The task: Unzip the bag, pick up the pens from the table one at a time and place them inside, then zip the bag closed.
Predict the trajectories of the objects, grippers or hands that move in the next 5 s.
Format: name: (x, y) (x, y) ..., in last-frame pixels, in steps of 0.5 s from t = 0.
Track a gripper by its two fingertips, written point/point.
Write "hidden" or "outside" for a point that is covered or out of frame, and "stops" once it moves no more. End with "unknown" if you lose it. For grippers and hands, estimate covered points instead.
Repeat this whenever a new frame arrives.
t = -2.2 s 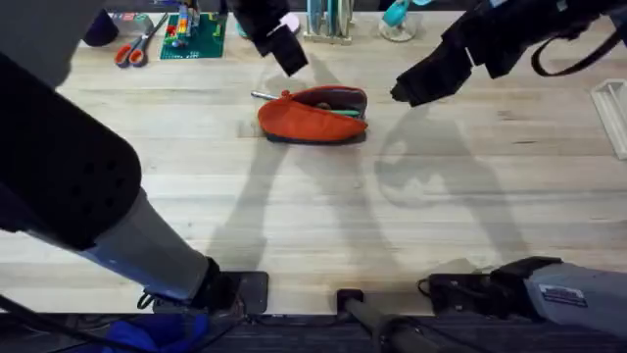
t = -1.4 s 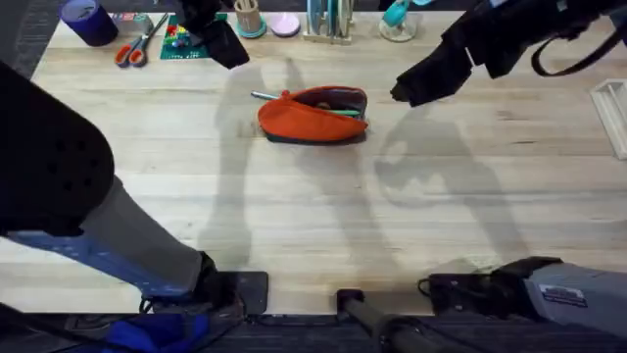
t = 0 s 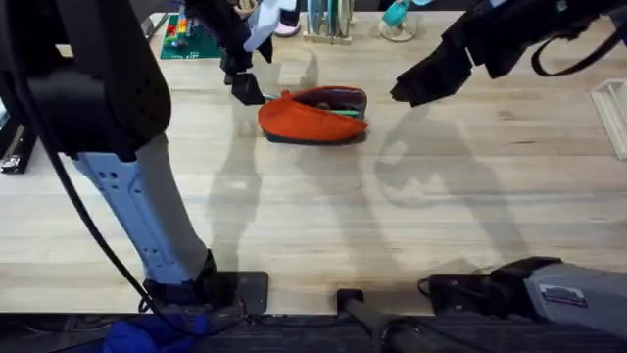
silver pen with blue cap: (285, 101) (285, 101) (285, 101) (285, 101) (285, 100) (277, 79) (272, 72) (294, 68) (322, 63) (350, 59) (343, 75)
robot's left gripper: (273, 63)/(269, 98) (273, 70)/(268, 104) (274, 78)/(269, 109) (274, 95)/(274, 96) (275, 95)/(275, 95) (273, 84)/(273, 84) (265, 72)/(265, 72) (273, 31)/(273, 31) (312, 35)/(312, 35) (331, 59)/(331, 59) (325, 75)/(325, 75)

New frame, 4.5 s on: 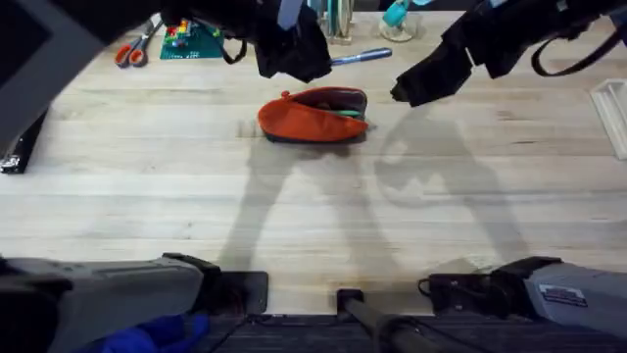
silver pen with blue cap: (350, 59) (343, 75) (336, 91) (331, 101) (330, 106) stops
robot's left gripper: (331, 59)/(331, 59) (325, 75)/(325, 75) (322, 87)/(322, 88) (320, 98)/(320, 98) (324, 101)/(324, 101) (324, 102)/(324, 102) (322, 84)/(327, 123) (322, 84)/(327, 124) (321, 60)/(327, 108) (310, 24)/(324, 78) outside/(329, 56)

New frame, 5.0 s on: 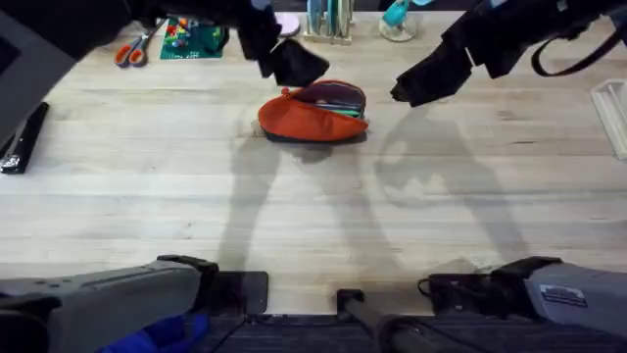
robot's left gripper: outside/(329, 56) (274, 29)/(299, 71) (243, 68)/(264, 104) (242, 76)/(258, 111) (249, 80)/(262, 116) stops
robot's right gripper: (394, 89)/(429, 57) (394, 89)/(429, 57) (395, 89)/(429, 57) (395, 89)/(429, 57) (394, 89)/(429, 57) (394, 89)/(429, 57) (394, 89)/(429, 57) (389, 74)/(427, 47) (361, 27)/outside (316, 4)/outside (289, 38)/(333, 16)

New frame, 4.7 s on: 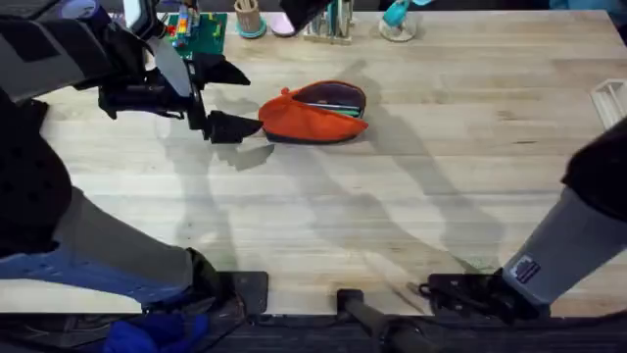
robot's right gripper: (302, 18)/outside (282, 44)/(326, 24) (273, 64)/(316, 43) (268, 70)/(311, 50) (267, 78)/(310, 57) (261, 71)/(307, 56) (264, 71)/(311, 59) (264, 82)/(308, 70) (263, 84)/(306, 72) (265, 90)/(306, 79) (264, 102)/(302, 90)

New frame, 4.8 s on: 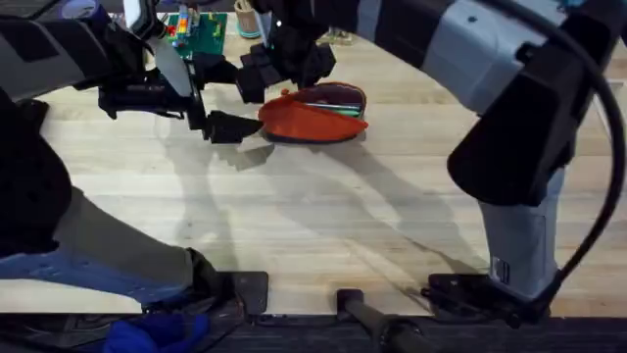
robot's left gripper: (250, 83)/(262, 118) (250, 83)/(262, 118) (250, 83)/(262, 118) (250, 83)/(262, 118) (250, 83)/(262, 118) (250, 83)/(262, 118) (250, 83)/(262, 118) (255, 80)/(267, 117) (273, 84)/(280, 119) (276, 102)/(276, 103) (276, 103)/(276, 103)
robot's right gripper: (263, 96)/(303, 84) (266, 101)/(298, 91) (274, 99)/(282, 97) (277, 98)/(277, 98) (279, 88)/(279, 88) (279, 83)/(279, 83) (279, 83)/(279, 83) (279, 83)/(279, 83) (279, 83)/(279, 83) (280, 84)/(280, 84) (284, 88)/(284, 88)

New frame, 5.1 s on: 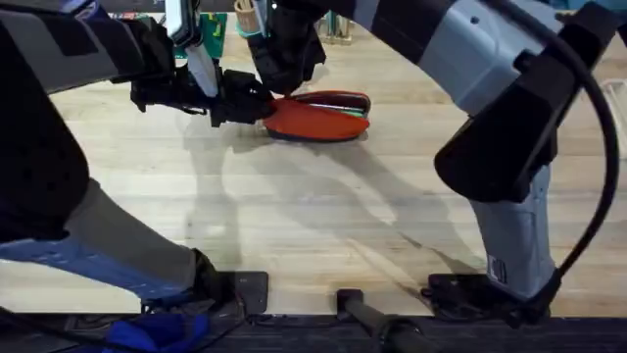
robot's right gripper: (285, 88)/(285, 88) (290, 86)/(291, 86) (297, 84)/(297, 84) (299, 85)/(299, 85) (302, 85)/(302, 85) (310, 87)/(311, 87) (327, 96)/(327, 95) (353, 98)/(353, 98) (369, 104)/(369, 104) (390, 113)/(390, 113) (402, 117)/(402, 117)

